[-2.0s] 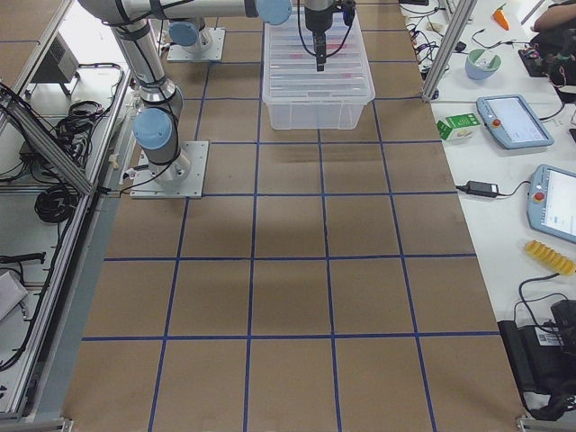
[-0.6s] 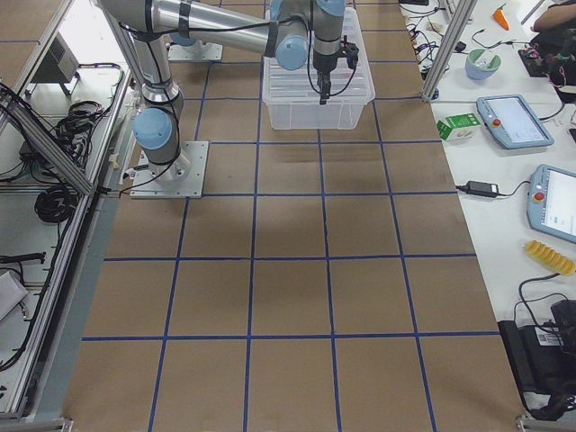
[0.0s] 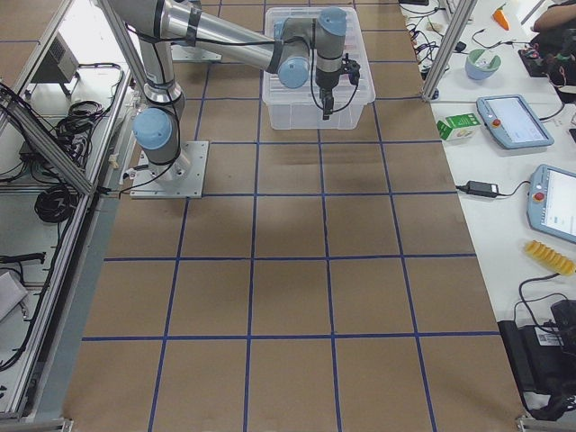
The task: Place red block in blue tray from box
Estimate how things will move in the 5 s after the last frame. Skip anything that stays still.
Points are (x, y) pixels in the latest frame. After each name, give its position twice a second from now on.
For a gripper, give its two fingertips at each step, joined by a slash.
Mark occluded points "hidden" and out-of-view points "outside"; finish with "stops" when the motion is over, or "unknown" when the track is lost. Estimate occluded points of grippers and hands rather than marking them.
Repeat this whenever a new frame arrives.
clear plastic box lid: (317, 53) (318, 66) (320, 79) (320, 86) stops
robot's left gripper: outside outside outside outside outside outside (312, 4)/(312, 15) (305, 20)/(305, 31) (301, 30)/(301, 41) (300, 35)/(301, 46) (300, 41)/(300, 51)
robot's right gripper: (323, 102)/(326, 119) (325, 117)/(329, 134) (328, 132)/(331, 150) (328, 141)/(331, 160) (330, 139)/(332, 158) (334, 92)/(337, 112) (326, 58)/(329, 76) (322, 58)/(324, 76) stops

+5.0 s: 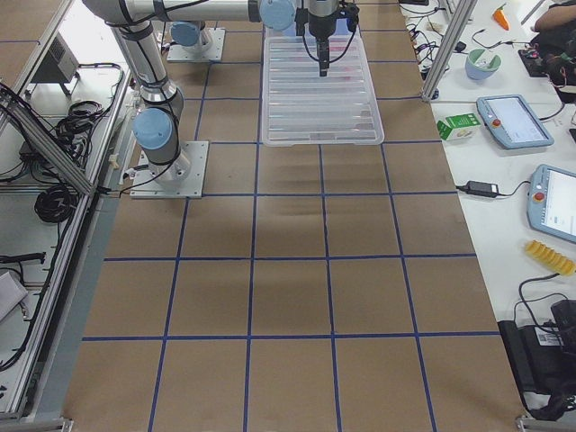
robot's left gripper: (300, 41)/(301, 51) (299, 44)/(300, 54) (299, 48)/(300, 59) (299, 54)/(299, 59) (308, 41)/(309, 44) (316, 13)/(317, 17) outside (316, 9)/(316, 12) (315, 17)/(315, 20) (318, 0)/(318, 9) outside
robot's right gripper: (322, 58)/(324, 77) (322, 58)/(324, 77) (322, 58)/(324, 77) (322, 58)/(324, 77) (322, 58)/(324, 77) (322, 58)/(324, 77) (322, 58)/(324, 77) (326, 70)/(329, 89) (324, 129)/(328, 151) (317, 153)/(319, 176) (318, 141)/(320, 163)

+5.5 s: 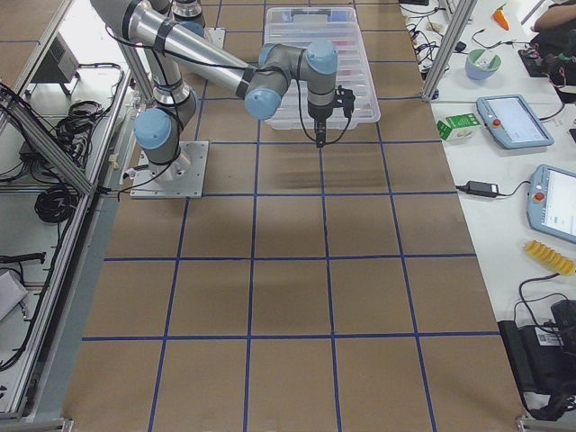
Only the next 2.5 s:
clear plastic box lid: (320, 71) (318, 60) (317, 53) stops
robot's right gripper: (319, 126)/(320, 148) (317, 110)/(319, 130) (316, 104)/(318, 124) (318, 82)/(322, 101) (314, 50)/(318, 67) (313, 48)/(318, 66)

